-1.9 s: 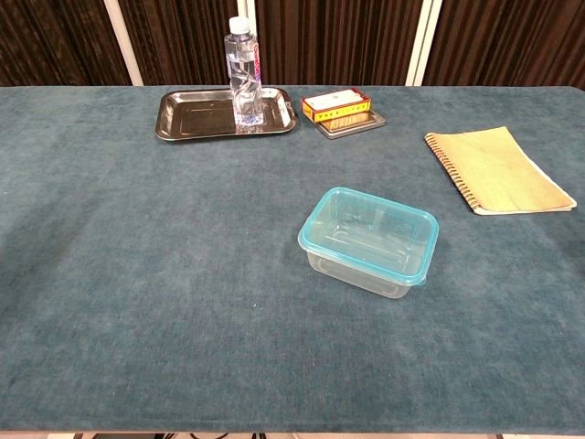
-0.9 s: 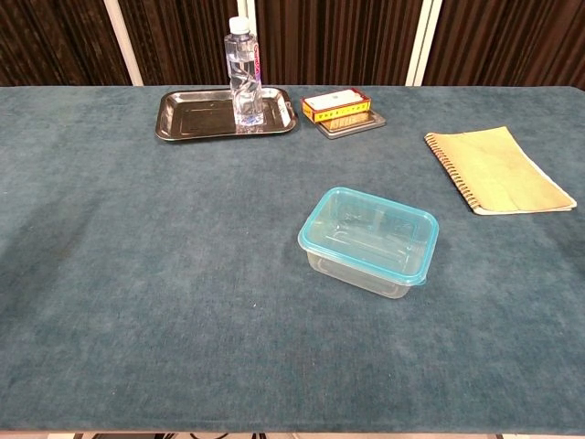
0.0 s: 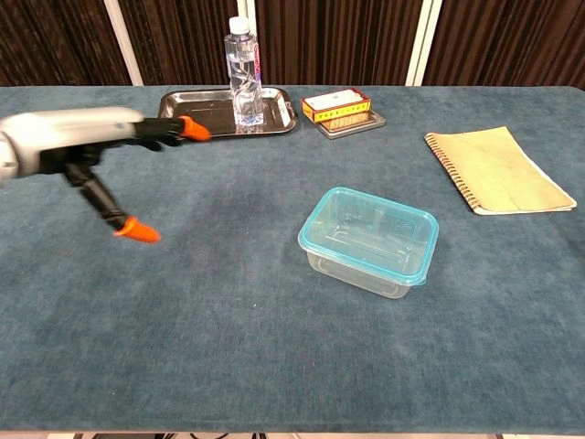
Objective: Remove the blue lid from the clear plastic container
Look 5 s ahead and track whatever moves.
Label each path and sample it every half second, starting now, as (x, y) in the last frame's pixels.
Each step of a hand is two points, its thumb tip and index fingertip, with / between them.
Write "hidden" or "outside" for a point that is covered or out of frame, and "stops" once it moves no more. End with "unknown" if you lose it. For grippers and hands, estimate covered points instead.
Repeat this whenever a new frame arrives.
clear plastic container: (367, 246) (367, 246) (367, 246) (370, 244) (370, 235) (328, 222) (309, 222) (340, 255) (356, 266) stops
translucent blue lid: (369, 234) (369, 234) (369, 234) (371, 232) (372, 223) (329, 209) (311, 209) (342, 244) (358, 254) stops
left robot hand with orange fingertips: (158, 238)/(209, 136) (245, 242)/(291, 154) (293, 264)/(341, 179) (335, 276)/(378, 190) (343, 268)/(378, 185) (299, 255)/(338, 170) (278, 254)/(323, 169) (305, 286)/(356, 199) (323, 299)/(367, 210) stops
right robot hand with black fingers: outside outside outside outside outside outside (575, 273)/(536, 142) (537, 286)/(505, 158) (496, 306)/(470, 180) (455, 323)/(437, 200) (423, 327)/(417, 206)

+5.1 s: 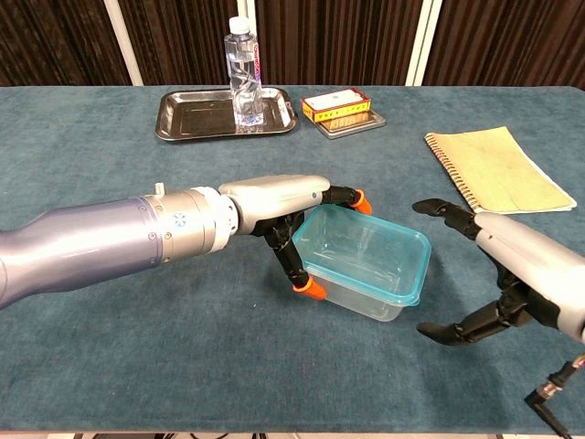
clear plastic container: (360, 265) (357, 265) (356, 263) (355, 263) (354, 262) (352, 261) (354, 261) (356, 260) (356, 260) (359, 255) (361, 253)
translucent blue lid: (362, 253) (359, 253) (358, 251) (357, 251) (356, 250) (354, 249) (356, 247) (357, 244) (358, 243) (361, 239) (363, 237)
left robot hand with orange fingertips: (324, 296)/(370, 213) (323, 297)/(367, 212) (322, 295)/(366, 210) (321, 295)/(365, 210) (320, 294)/(364, 209) (318, 293)/(363, 209) (320, 292)/(364, 208) (322, 291)/(365, 207) (321, 290)/(366, 207) (326, 286)/(369, 204) (328, 284)/(369, 203)
right robot hand with black fingers: (418, 327)/(413, 207) (406, 326)/(408, 207) (390, 313)/(398, 194) (386, 312)/(397, 196) (385, 312)/(398, 197) (388, 303)/(404, 188) (390, 298)/(407, 183) (390, 290)/(409, 172) (389, 284)/(411, 164) (395, 283)/(411, 155) (392, 278)/(408, 145)

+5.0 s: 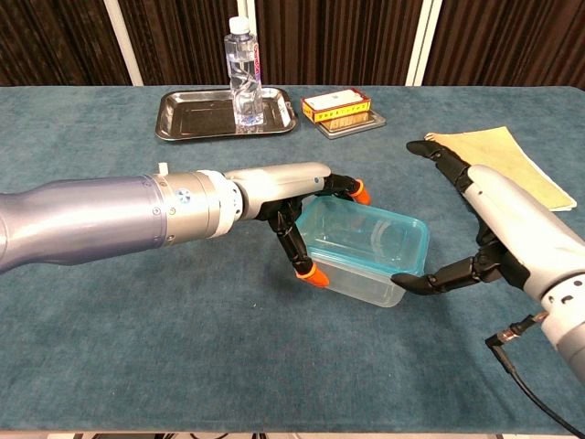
clear plastic container: (361, 253) (357, 248) (367, 259) (374, 253) (365, 252) (360, 249) (358, 252) (359, 251) (357, 250) (357, 252) (359, 261)
translucent blue lid: (363, 237) (360, 229) (367, 226) (376, 222) (367, 223) (363, 220) (361, 214) (363, 210) (366, 204) (367, 196) (367, 177)
left robot hand with orange fingertips: (328, 284)/(369, 203) (326, 279)/(366, 198) (337, 290)/(376, 209) (345, 283)/(380, 203) (335, 280)/(373, 200) (330, 279)/(369, 195) (324, 281)/(368, 193) (328, 267)/(371, 174) (329, 243)/(371, 146) (324, 222)/(367, 122) (318, 196)/(361, 95)
right robot hand with black fingers: (392, 278)/(408, 145) (390, 266)/(409, 135) (371, 238)/(400, 111) (383, 243)/(402, 132) (391, 248)/(395, 192) (402, 245)/(400, 201) (408, 230)/(404, 212) (413, 223)/(404, 212) (414, 215)/(406, 202) (414, 202)/(407, 188) (416, 175)/(407, 167)

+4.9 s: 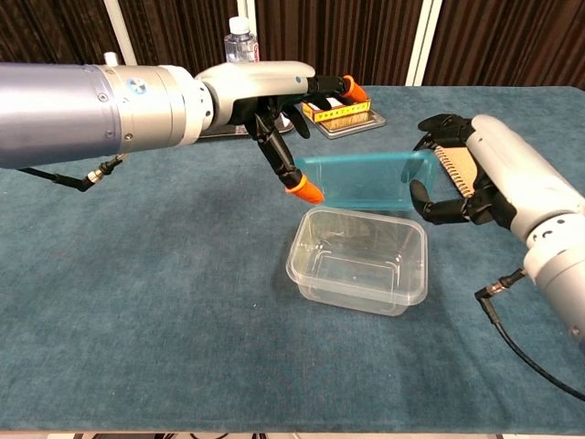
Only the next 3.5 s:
translucent blue lid: (366, 181) (374, 159) (445, 148) (513, 133) (548, 139) (541, 175) (524, 186) (524, 186)
left robot hand with orange fingertips: (323, 200)/(366, 100) (301, 179)/(341, 79) (278, 170)/(319, 68) (256, 163)/(298, 62) (227, 154)/(271, 52) (192, 140)/(236, 34) (146, 142)/(192, 28) (42, 174)/(91, 39)
right robot hand with black fingers: (414, 182)/(405, 174) (425, 146)/(417, 142) (463, 125)/(455, 122) (512, 102)/(505, 100) (546, 107)/(537, 103) (514, 145)/(511, 87) (500, 138)/(513, 37) outside

